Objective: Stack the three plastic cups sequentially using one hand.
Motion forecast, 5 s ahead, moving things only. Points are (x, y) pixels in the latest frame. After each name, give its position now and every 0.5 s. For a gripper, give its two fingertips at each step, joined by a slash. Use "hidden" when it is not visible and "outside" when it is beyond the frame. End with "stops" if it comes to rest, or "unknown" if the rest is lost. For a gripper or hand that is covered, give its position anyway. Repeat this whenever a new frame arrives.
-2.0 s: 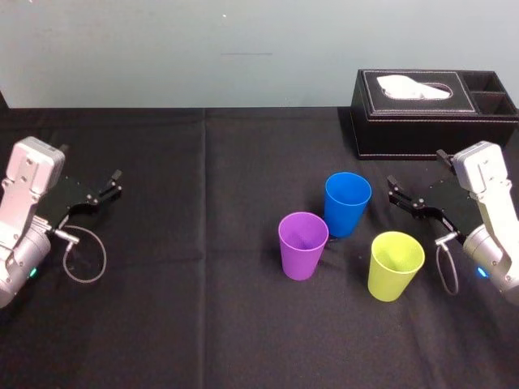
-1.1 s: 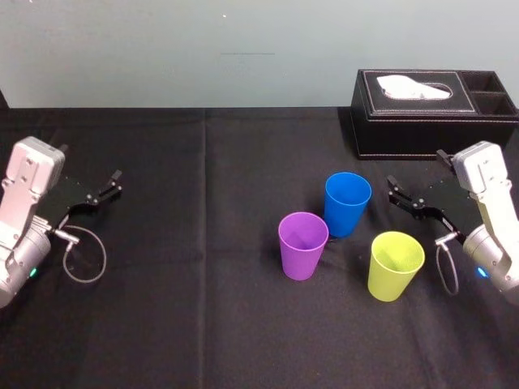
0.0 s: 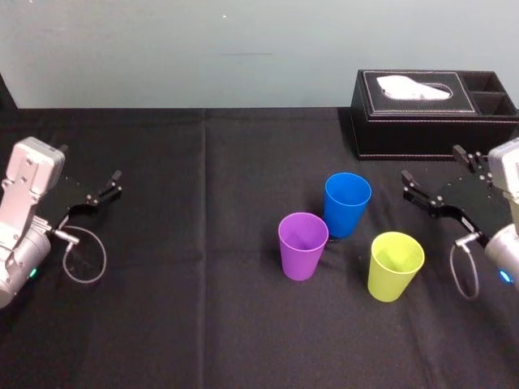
robot's right gripper: (405, 173)/(452, 151) (434, 221)/(482, 199) (431, 287)/(478, 263) (402, 292)/(447, 266) (384, 288)/(429, 265) (375, 279)/(421, 258) (365, 270)/(411, 250) (364, 261)/(410, 243) (364, 258)/(410, 242) (362, 255)/(407, 239) (360, 255)/(406, 238)

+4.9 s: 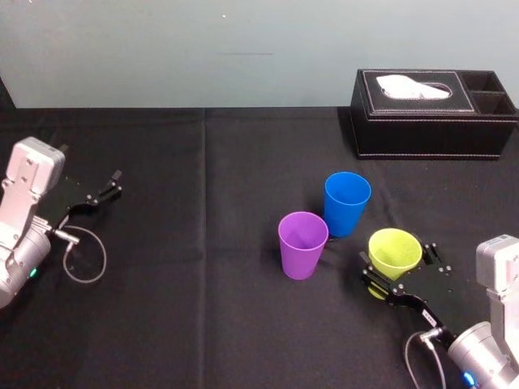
yellow-green plastic cup: (392, 263) (393, 263) (396, 261) (396, 246) (393, 204) (375, 158) (358, 149) (357, 156) (355, 161) (354, 167) (352, 173)
robot's right gripper: (360, 254)/(406, 238) (362, 254)/(408, 238) (366, 252)/(403, 239) (366, 242)/(401, 228) (364, 196)/(399, 182) (344, 147)/(377, 133) (330, 140)/(363, 126) (329, 148)/(362, 135) (326, 159)/(358, 146) (325, 166)/(357, 152) (325, 166)/(359, 152)

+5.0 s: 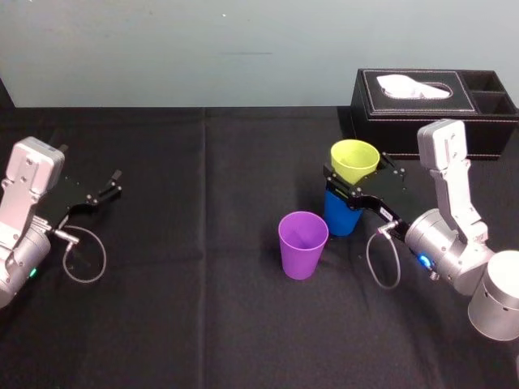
yellow-green plastic cup: (352, 173) (347, 194) (346, 198) stops
robot's right gripper: (325, 166)/(359, 152) (322, 168)/(364, 150) (323, 162)/(366, 143) (340, 182)/(383, 159) (353, 255)/(392, 226) (324, 284)/(361, 251) (299, 270)/(336, 238) (288, 258)/(325, 228) (277, 251)/(314, 221) (270, 247)/(307, 218) (270, 247)/(306, 217)

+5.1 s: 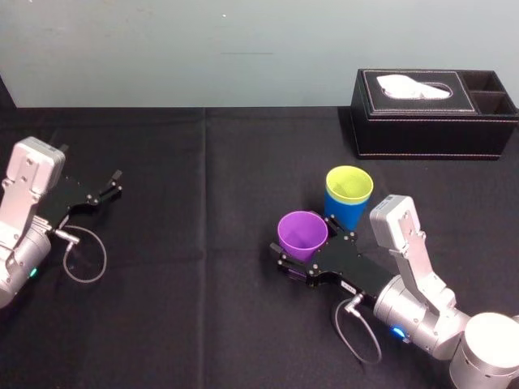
purple plastic cup: (302, 244) (303, 243) (310, 221) (331, 174) (349, 150) (354, 155) (353, 166) (353, 176) (353, 180) (352, 191) (350, 193)
robot's right gripper: (270, 246)/(306, 217) (274, 242)/(302, 220) (280, 222)/(309, 200) (303, 159)/(334, 139) (322, 138)/(354, 120) (329, 145)/(361, 129) (328, 156)/(359, 140) (327, 168)/(358, 153) (328, 173)/(358, 158) (324, 176)/(364, 156) (324, 170)/(366, 148)

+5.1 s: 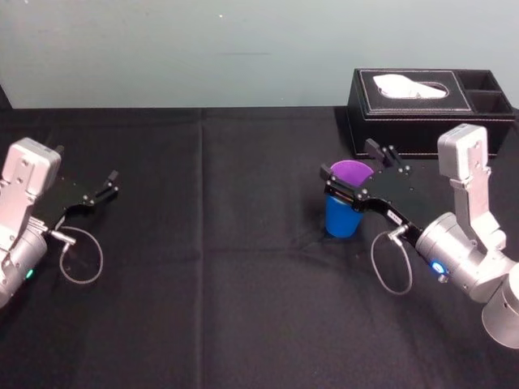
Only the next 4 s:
robot's right gripper: (325, 166)/(367, 144) (372, 156)/(418, 139) (418, 169)/(467, 159) (410, 190)/(458, 180) (401, 195)/(448, 183) stops

